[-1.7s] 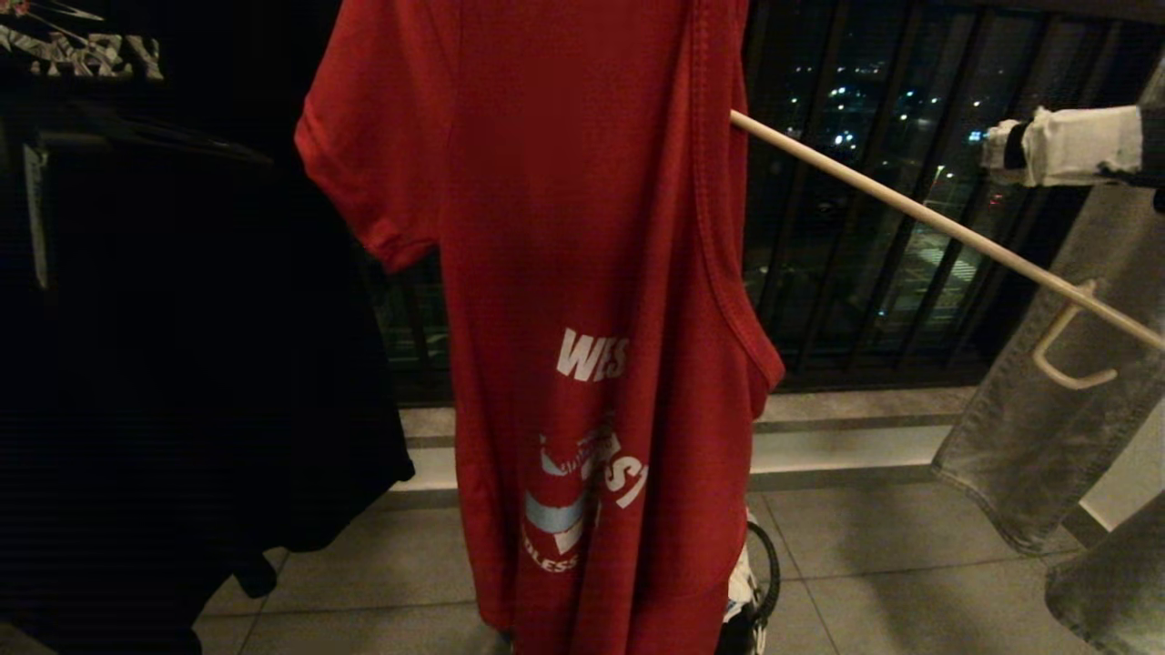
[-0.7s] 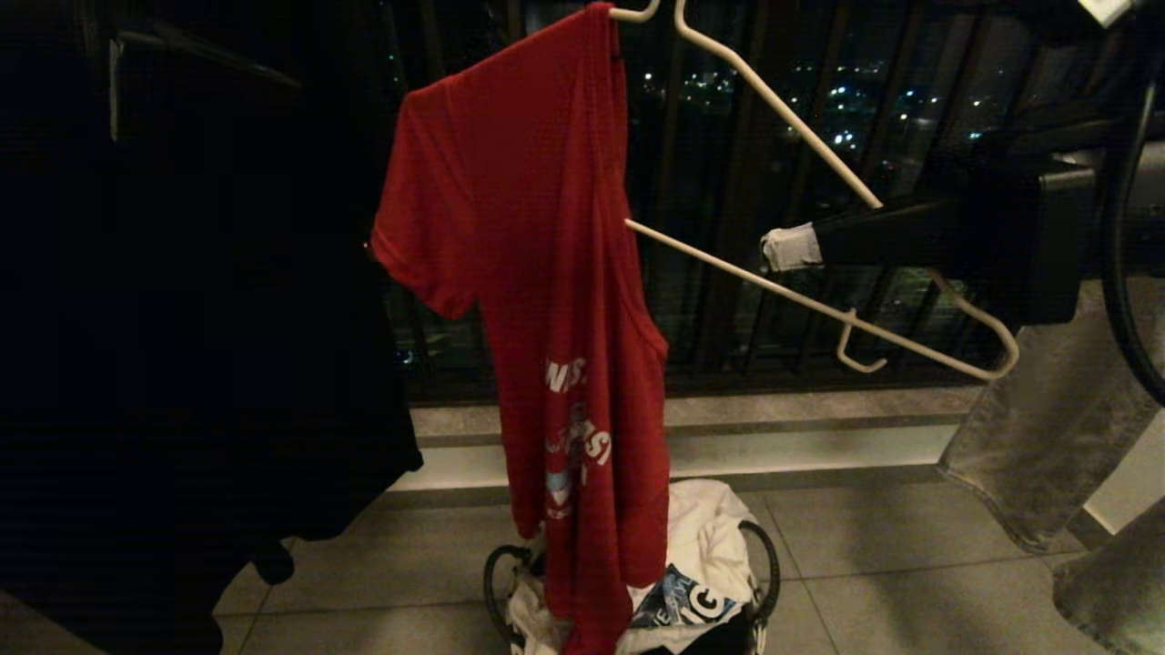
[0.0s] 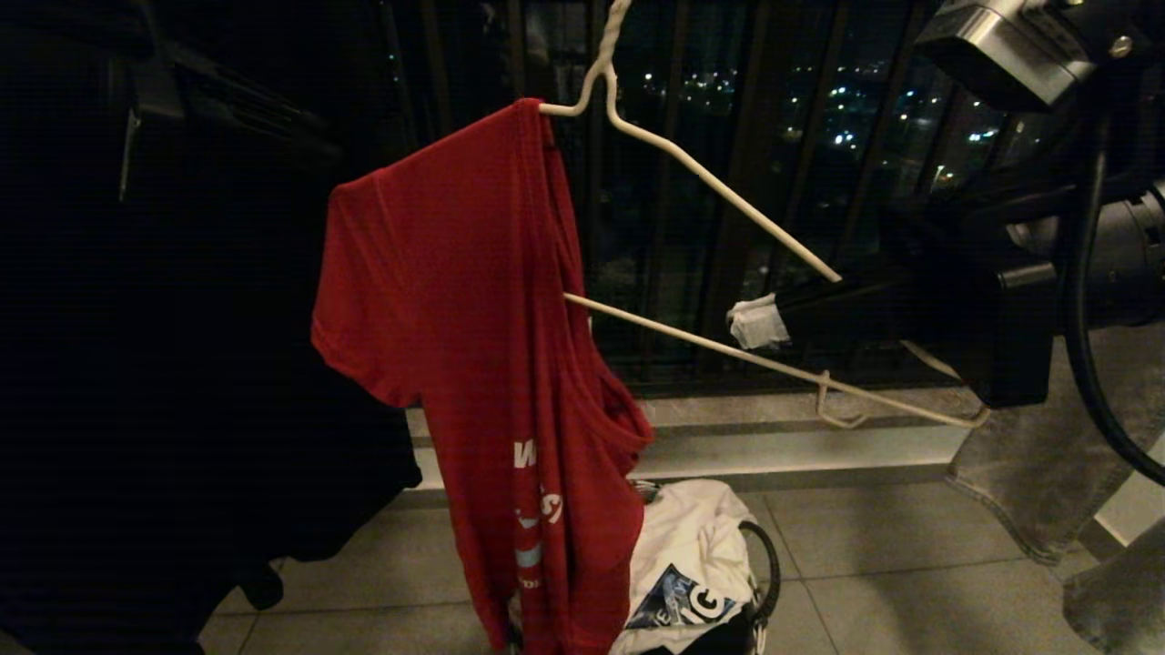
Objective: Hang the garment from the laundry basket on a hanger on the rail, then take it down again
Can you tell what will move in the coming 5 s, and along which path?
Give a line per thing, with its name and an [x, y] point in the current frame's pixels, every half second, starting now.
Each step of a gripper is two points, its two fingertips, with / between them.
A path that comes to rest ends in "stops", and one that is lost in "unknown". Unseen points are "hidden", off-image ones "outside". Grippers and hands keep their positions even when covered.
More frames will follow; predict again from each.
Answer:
red T-shirt: [495, 360] [471, 360] [464, 393] [422, 386] [373, 360] [318, 335] stops
white wire hanger: [628, 227] [628, 244] [641, 287] [617, 282] [595, 257] [582, 214] [582, 191] [582, 160] [577, 146] [568, 146] [557, 153]
robot's left gripper: [331, 131]/[343, 155] [338, 152]/[354, 227] [314, 143]/[328, 245] [285, 171]/[283, 297] [276, 197]/[254, 340] [264, 197]/[230, 351] [257, 208]/[228, 329] [245, 244]/[239, 267] [232, 236]/[225, 260] [229, 236]/[221, 260] [227, 257]/[219, 282]
robot's right gripper: [739, 329]/[738, 325] [760, 353]/[758, 347] [804, 411]/[800, 403] [810, 403]/[805, 393] [846, 391]/[840, 379] [910, 370]/[900, 356] [943, 330]/[931, 316] [952, 312]/[939, 298] [961, 290]/[947, 276] [1013, 375]/[890, 241] [1058, 432]/[865, 216]

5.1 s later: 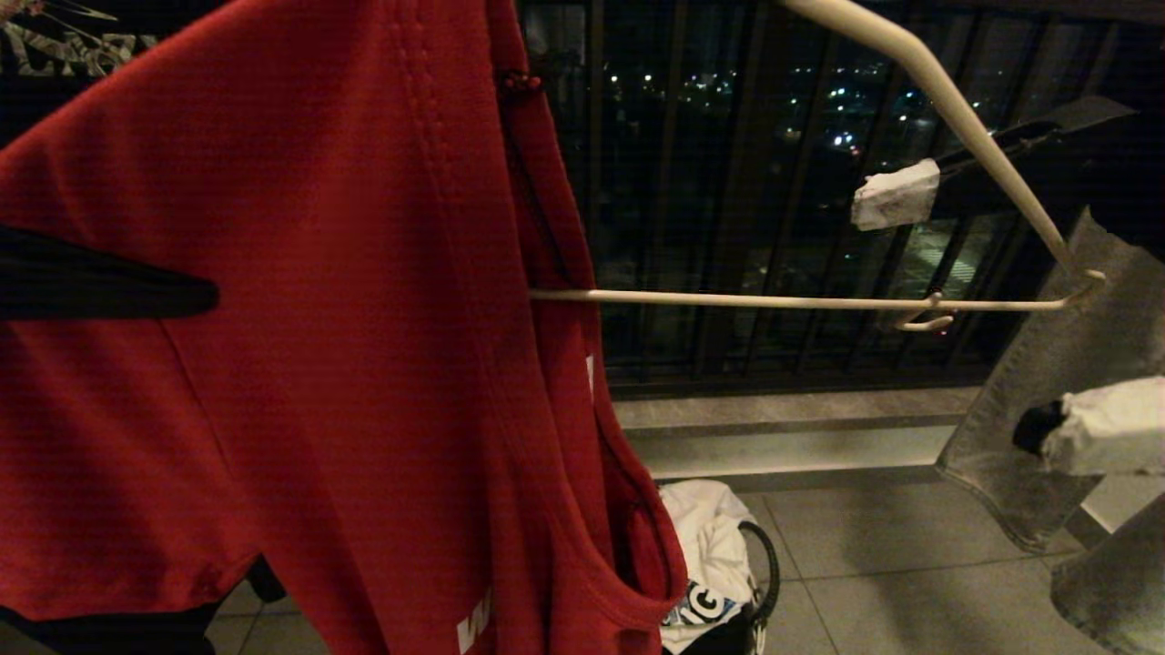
red T-shirt: [319, 331] [319, 328] [326, 327] [328, 341] [344, 326] [328, 314] [311, 312] [298, 318] [284, 323] [274, 327] [265, 327]
white wire hanger: [555, 155] [542, 121] [522, 106] [510, 126] [494, 99] [480, 78] [466, 63] [452, 50] [439, 38] stops
robot's left gripper: [225, 260]/[218, 285] [210, 257]/[202, 279] [241, 225]/[237, 239] [252, 275]/[249, 289] [261, 243]/[261, 252] [271, 222]/[273, 227] [212, 187]/[210, 191] [174, 168]/[169, 173] [139, 156]/[130, 162] [109, 146]/[97, 152] [113, 150]/[103, 157]
robot's right gripper: [1056, 424]/[866, 211] [1072, 260]/[901, 131] [1100, 36]/[961, 57] outside outside/[1146, 7] [1011, 147]/[1000, 161] [824, 292]/[825, 293] [724, 323]/[734, 332] [638, 344]/[681, 381] [586, 394]/[653, 429] [570, 421]/[648, 451]

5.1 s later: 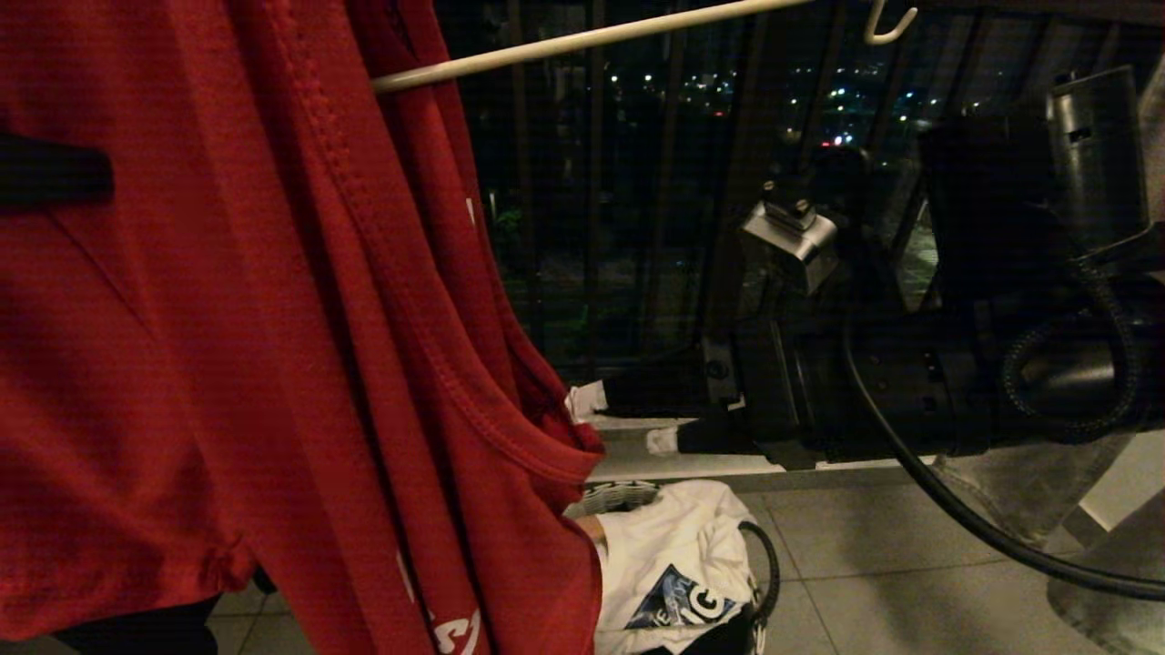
red T-shirt: [264, 327] [269, 324] [265, 319] [274, 324] [298, 330] [324, 331] [344, 337] [360, 348] [374, 371] [392, 401] [406, 416]
white wire hanger: [437, 36] [428, 28] [412, 16] [415, 19] [434, 32] [440, 59] [422, 89] [410, 121] [423, 165] [447, 216] [457, 229]
robot's left gripper: [117, 153]/[107, 159] [120, 129]/[113, 137] [91, 101]/[82, 107] [89, 108]/[79, 115] [81, 124]/[72, 131] [75, 171]/[67, 181] [109, 225]/[104, 238] [148, 280]/[147, 296] [172, 318]/[173, 335] [184, 342]/[188, 359] [198, 363]/[202, 380]
robot's right gripper: [572, 420]/[649, 450] [524, 502]/[620, 506] [513, 494]/[614, 500] [562, 460]/[618, 465] [624, 416]/[626, 417] [683, 344]/[685, 344] [725, 301]/[727, 302] [737, 292]/[738, 292] [752, 274]/[754, 275] [772, 258]/[773, 259] [782, 250]/[783, 251]

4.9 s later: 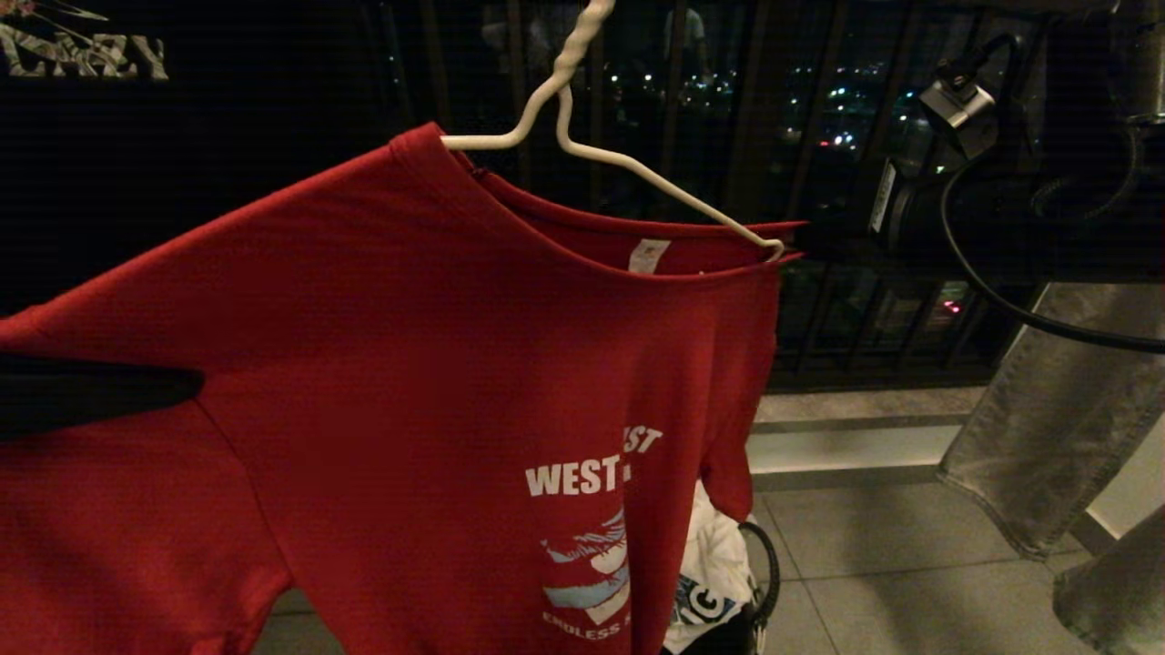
red T-shirt: [404, 415] [414, 422] [450, 441] [490, 447] [536, 435] [568, 427] [598, 424] [621, 431] [636, 434] [648, 439] [660, 444]
white wire hanger: [455, 227] [472, 236] [508, 248] [542, 249] [579, 238] [600, 246] [620, 255] [640, 272] [657, 294] [664, 307] [671, 319]
robot's left gripper: [194, 358]/[198, 375] [233, 362]/[238, 378] [281, 370]/[288, 384] [351, 350]/[360, 361] [392, 341]/[401, 350] [436, 331]/[445, 339] [475, 325]/[484, 329] [510, 370]/[519, 375] [538, 378]/[547, 383] [557, 400]/[566, 405] [570, 406]/[579, 411]
robot's right gripper: [781, 250]/[783, 251] [782, 251]/[783, 252] [783, 250]/[784, 251] [773, 263]/[774, 264] [786, 244]/[787, 245] [790, 230]/[791, 230] [787, 233]/[789, 234] [785, 220]/[786, 221] [759, 231]/[760, 232] [757, 225]/[759, 226] [769, 207]/[770, 208]

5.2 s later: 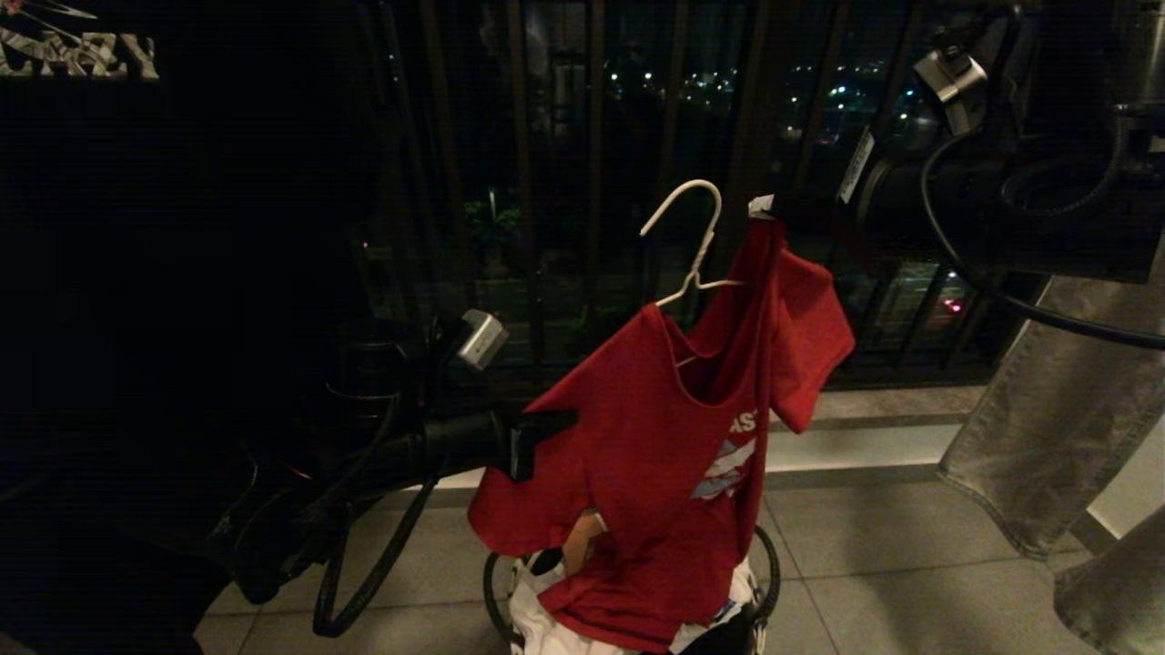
red T-shirt: [664, 446] [670, 440] [675, 437] [679, 437] [680, 436] [677, 433] [670, 426] [671, 411] [674, 392] [679, 398] [684, 404]
white wire hanger: [673, 324] [676, 312] [679, 307] [685, 311] [687, 312] [684, 308] [677, 288] [673, 267] [674, 253] [682, 264] [689, 275]
robot's left gripper: [572, 411]/[581, 416] [575, 396]/[584, 400] [577, 399]/[586, 403] [588, 397]/[597, 401] [594, 405]/[602, 409] [594, 396]/[603, 400] [592, 388]/[600, 392] [582, 373]/[590, 376] [578, 364]/[586, 366] [576, 379]/[585, 382] [581, 394]/[589, 397]
robot's right gripper: [754, 218]/[755, 219] [734, 236]/[735, 237] [727, 245]/[729, 246] [723, 246]/[724, 247] [702, 261]/[706, 265] [681, 241]/[725, 276] [672, 243]/[735, 283] [712, 271]/[769, 287] [808, 305]/[810, 305] [852, 312]/[853, 312] [894, 317]/[895, 316]

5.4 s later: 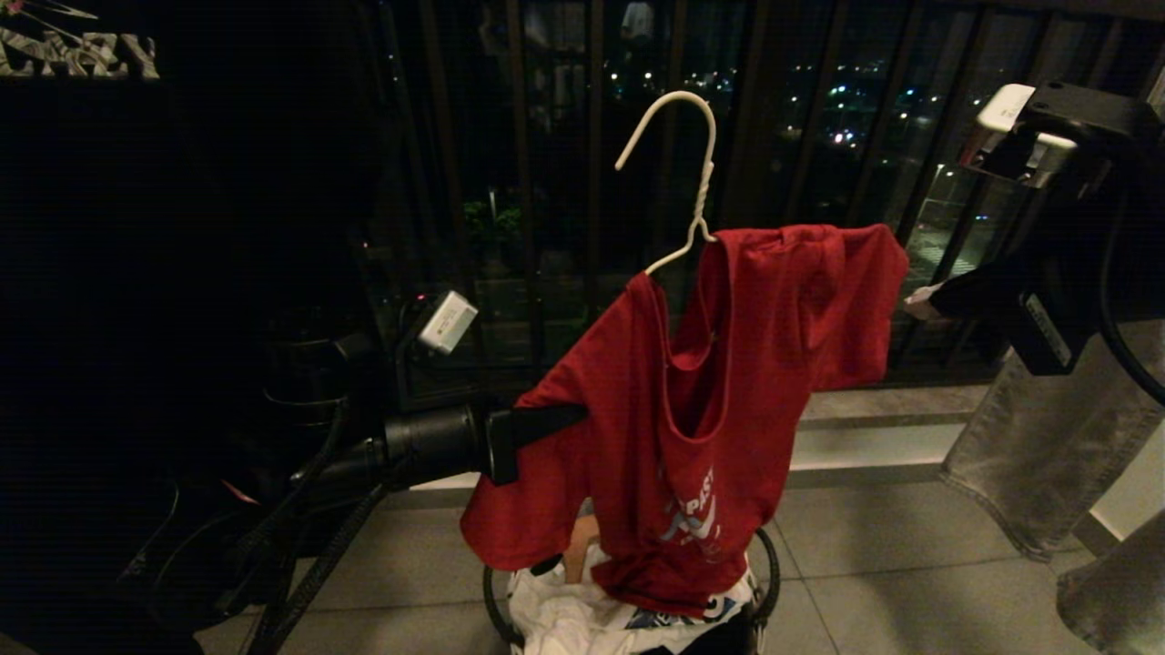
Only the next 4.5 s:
red T-shirt: [688, 409] [697, 415] [705, 421] [711, 417] [727, 405] [721, 410] [746, 422] [760, 436] [774, 440] [774, 440]
white wire hanger: [695, 284] [704, 291] [712, 299] [722, 289] [732, 253] [738, 241] [755, 251] [767, 265] [779, 269] [779, 269]
robot's left gripper: [582, 407]/[590, 411] [580, 427]/[587, 430] [581, 434]/[588, 439] [579, 434]/[586, 439] [571, 414]/[577, 420] [567, 405]/[574, 410] [565, 403]/[572, 409] [566, 395]/[572, 400] stops
robot's right gripper: [911, 312]/[912, 311] [939, 318]/[939, 316] [943, 318]/[945, 269] [918, 320]/[923, 217] [887, 338]/[886, 217] [873, 357]/[864, 224] [862, 333]/[855, 257] [856, 312]/[855, 303] [874, 325]/[872, 315] [877, 323]/[876, 313]

